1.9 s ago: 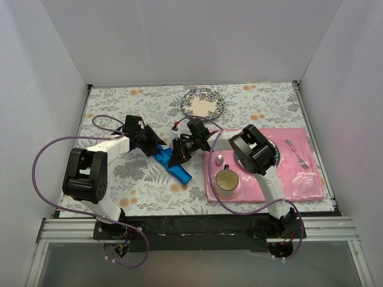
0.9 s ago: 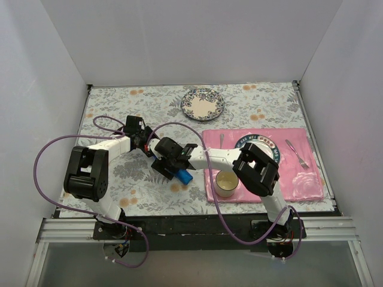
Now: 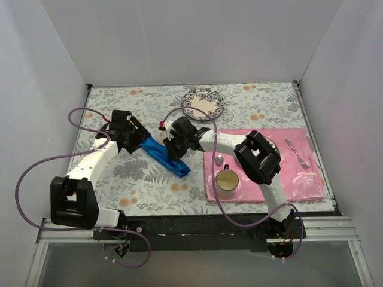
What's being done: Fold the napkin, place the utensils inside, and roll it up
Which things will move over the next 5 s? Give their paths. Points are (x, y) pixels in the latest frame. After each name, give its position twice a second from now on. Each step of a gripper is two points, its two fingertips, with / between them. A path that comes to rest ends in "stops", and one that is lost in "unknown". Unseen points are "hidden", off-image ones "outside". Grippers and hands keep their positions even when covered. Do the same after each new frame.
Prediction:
robot's left gripper: (141, 145)/(150, 136) (145, 150)/(153, 141) (147, 158)/(155, 147) (141, 167)/(149, 155) (138, 164)/(143, 151) (144, 159)/(149, 147) (152, 155)/(157, 143) (157, 152)/(162, 141) (158, 153)/(163, 142) (157, 144)/(161, 133) (159, 144)/(164, 133)
robot's right gripper: (168, 159)/(171, 157) (165, 165)/(171, 159) (162, 171)/(172, 160) (161, 172)/(172, 158) (161, 169)/(167, 161) (163, 164)/(165, 162) (166, 164)/(168, 164) (168, 165)/(171, 165) (170, 162)/(176, 160) (168, 161)/(175, 156) (166, 165)/(170, 162)

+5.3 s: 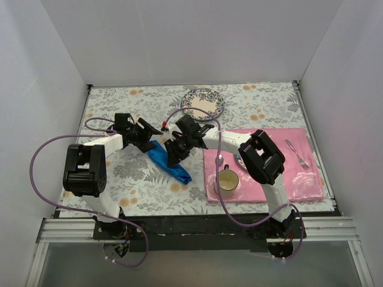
robot's left gripper: (157, 145)/(162, 134) (146, 134)/(153, 121) (138, 148)/(144, 134) (137, 150)/(143, 135) (142, 150)/(149, 137) (158, 142)/(163, 129) (155, 140)/(162, 128) (152, 147)/(159, 136) (152, 151)/(159, 139) (152, 153)/(159, 141) (153, 154)/(160, 143)
robot's right gripper: (168, 166)/(172, 163) (160, 169)/(170, 154) (165, 169)/(174, 154) (167, 164)/(171, 157) (166, 160)/(168, 158) (168, 163)/(170, 163) (170, 164)/(171, 164) (167, 163)/(173, 160) (168, 165)/(175, 158) (165, 164)/(170, 159) (167, 169)/(172, 163)

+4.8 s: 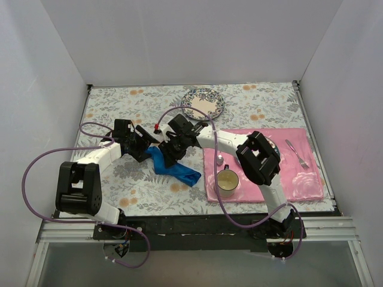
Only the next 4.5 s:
robot's left gripper: (152, 155)/(160, 143) (153, 154)/(160, 143) (153, 154)/(160, 142) (152, 149)/(159, 138) (159, 162)/(166, 150) (160, 170)/(168, 158) (159, 172)/(167, 160) (153, 157)/(163, 147) (163, 112)/(174, 107) (171, 112)/(183, 109)
robot's right gripper: (166, 167)/(171, 162) (165, 168)/(172, 160) (168, 171)/(173, 166) (168, 172)/(175, 165) (167, 171)/(175, 163) (173, 161)/(182, 154) (179, 159)/(188, 151) (187, 155)/(198, 146) (232, 132)/(255, 126) (245, 136)/(268, 131)

